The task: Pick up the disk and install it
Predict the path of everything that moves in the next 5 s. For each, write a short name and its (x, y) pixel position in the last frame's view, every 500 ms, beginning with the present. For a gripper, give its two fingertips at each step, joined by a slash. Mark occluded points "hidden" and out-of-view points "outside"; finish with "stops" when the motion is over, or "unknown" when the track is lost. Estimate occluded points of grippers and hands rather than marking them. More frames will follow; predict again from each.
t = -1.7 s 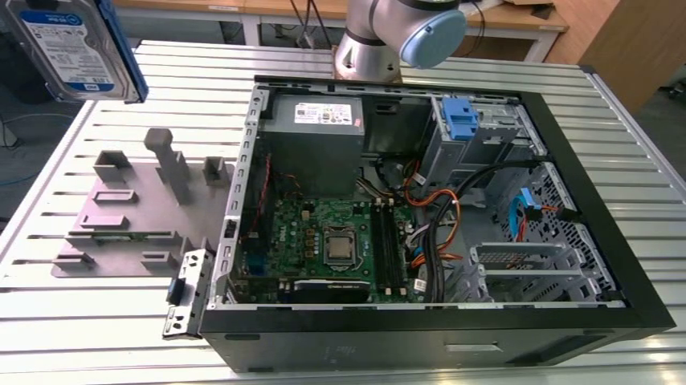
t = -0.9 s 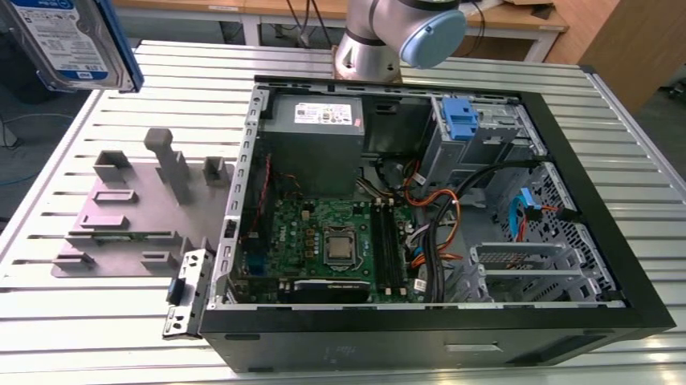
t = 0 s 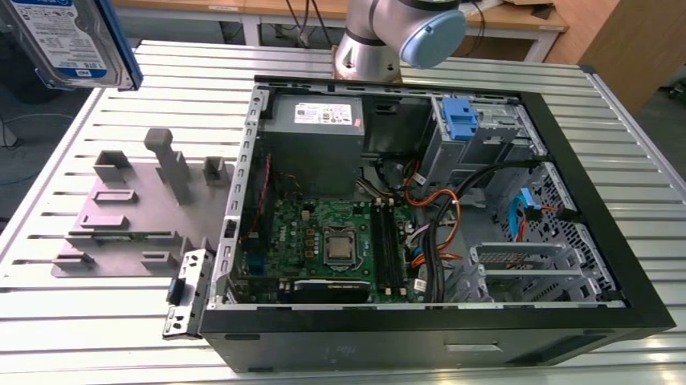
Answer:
hard disk in blue caddy: (61, 27) (64, 27) (68, 27) (76, 27) (85, 27) (93, 28) (103, 28) (112, 28) (122, 28) (132, 28) (142, 29)

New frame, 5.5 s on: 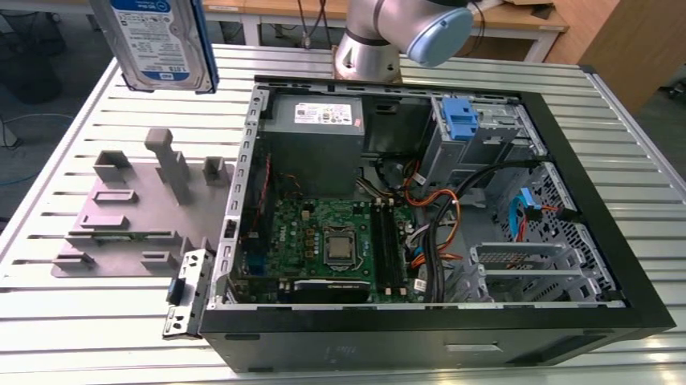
hard disk in blue caddy: (152, 29) (163, 29) (173, 30) (183, 30) (194, 30) (205, 31) (217, 31) (228, 32) (239, 32) (250, 32) (262, 33)
black two-finger gripper: outside outside outside outside outside outside (214, 2)/(217, 0) (225, 3)/(229, 0) (237, 4)/(240, 0) (248, 5)/(251, 0) (260, 5)/(263, 0)

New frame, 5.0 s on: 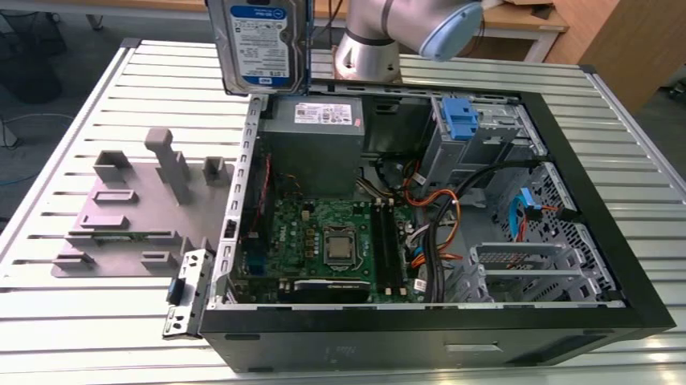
hard disk in blue caddy: (262, 33) (273, 33) (284, 33) (295, 34) (306, 35) (317, 35) (328, 36) (339, 36) (350, 37) (360, 38) (368, 38)
black two-finger gripper: (260, 5)/(263, 0) (273, 6)/(275, 0) (285, 7)/(287, 0) (297, 7)/(298, 0) (309, 8)/(310, 1) (320, 9)/(322, 1) (333, 10)/(333, 3) (344, 11)/(344, 3) (356, 12)/(356, 4) (367, 13)/(365, 5) (376, 14)/(374, 5)

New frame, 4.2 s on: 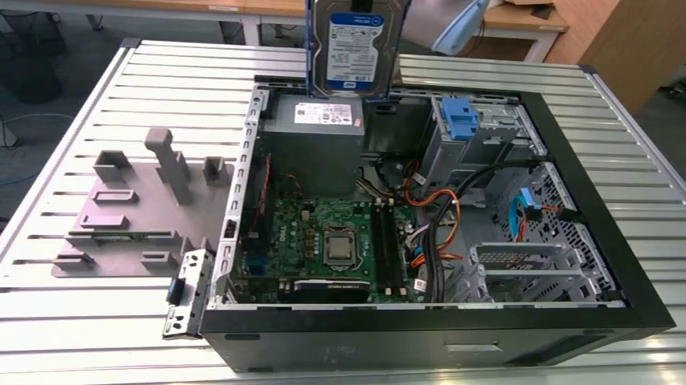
hard disk in blue caddy: (355, 37) (363, 38) (371, 38) (379, 39) (387, 40) (387, 40) (388, 41) (389, 43) (389, 46) stops
black two-finger gripper: (361, 13)/(360, 4) (370, 13)/(369, 5) (379, 14)/(378, 5) (389, 14)/(387, 6) (398, 15)/(396, 6) (398, 16)/(396, 7) (399, 17)/(396, 8) (399, 19)/(397, 10) (400, 21)/(398, 13) stops

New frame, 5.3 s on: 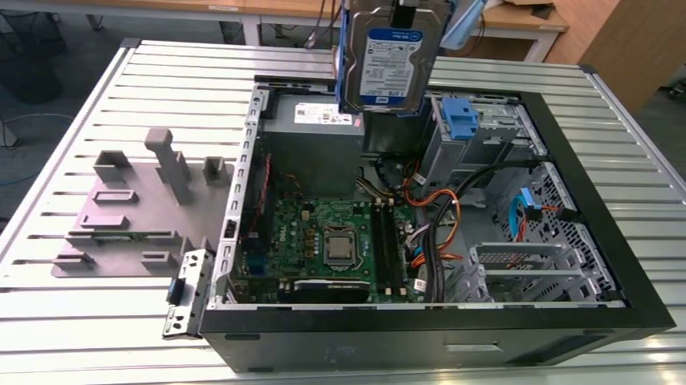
hard disk in blue caddy: (391, 52) (392, 55) (392, 57) (393, 60) (394, 63) (394, 65) (395, 68) (396, 71) (398, 74) (398, 77) (399, 80)
black two-finger gripper: (402, 28)/(400, 19) (403, 31)/(400, 22) (403, 33)/(401, 24) (404, 36)/(402, 27) (405, 39)/(402, 29) (405, 42)/(403, 32) (406, 44)/(404, 35) (407, 47)/(405, 38) (408, 50)/(406, 41) (409, 54)/(407, 44) (410, 58)/(408, 47)

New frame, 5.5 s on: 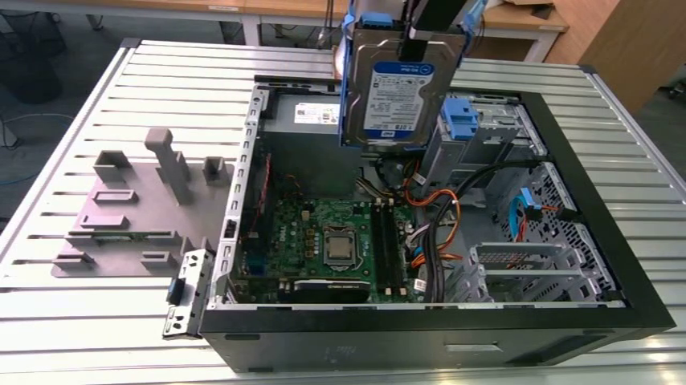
hard disk in blue caddy: (400, 84) (401, 88) (402, 92) (403, 96) (404, 100) (405, 104) (406, 108) (407, 112) (408, 117) (409, 121) (411, 125)
black two-finger gripper: (412, 61)/(409, 50) (412, 65)/(410, 54) (414, 68)/(412, 58) (415, 73)/(413, 62) (416, 77)/(414, 67) (417, 81)/(415, 70) (419, 85)/(416, 73) (419, 90)/(417, 78) (421, 94)/(418, 83) (422, 99)/(419, 87) (424, 104)/(421, 92)

